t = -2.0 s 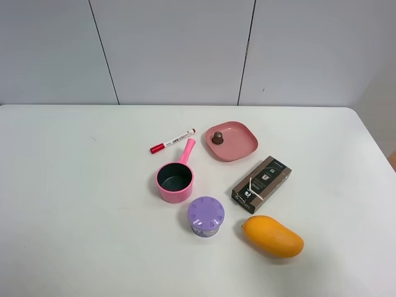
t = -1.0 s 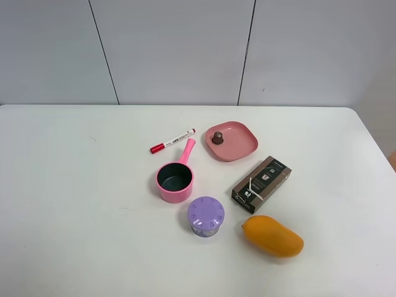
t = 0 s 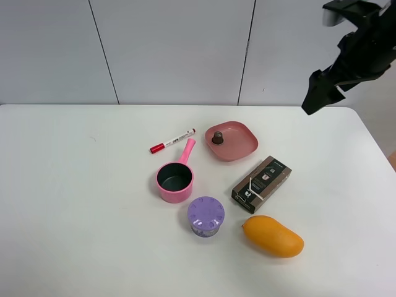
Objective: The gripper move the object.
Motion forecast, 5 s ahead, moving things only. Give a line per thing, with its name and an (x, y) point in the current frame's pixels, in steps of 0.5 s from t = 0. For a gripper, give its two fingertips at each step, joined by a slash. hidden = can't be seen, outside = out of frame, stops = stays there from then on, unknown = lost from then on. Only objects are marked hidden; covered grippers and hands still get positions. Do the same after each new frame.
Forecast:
dark brown cardboard box: (262, 184) (262, 184) (262, 184) (262, 184) (262, 184) (259, 180) (256, 176) (257, 180) (258, 179) (261, 170) (258, 172)
black robot gripper: (309, 114)/(303, 107) (279, 138)/(276, 133) (267, 162)/(264, 159) (274, 184)/(262, 169) (268, 182)/(258, 170) (269, 191)/(253, 173) (271, 201)/(248, 177) (264, 197)/(249, 178) (265, 200)/(250, 179) (270, 205)/(256, 181) (263, 198)/(261, 175)

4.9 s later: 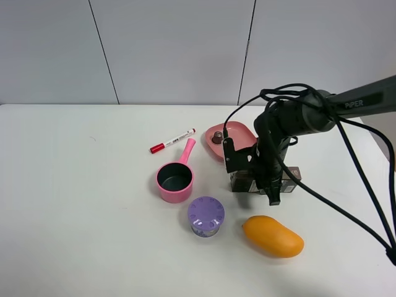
dark brown cardboard box: (265, 179) (219, 136) (182, 132) (153, 160) (124, 187) (109, 202) (108, 204) (107, 206) stops
black robot gripper: (274, 204)/(269, 181) (205, 163)/(217, 140) (157, 160)/(178, 137) (127, 186)/(149, 163) (97, 213)/(120, 188) outside outside outside outside outside outside

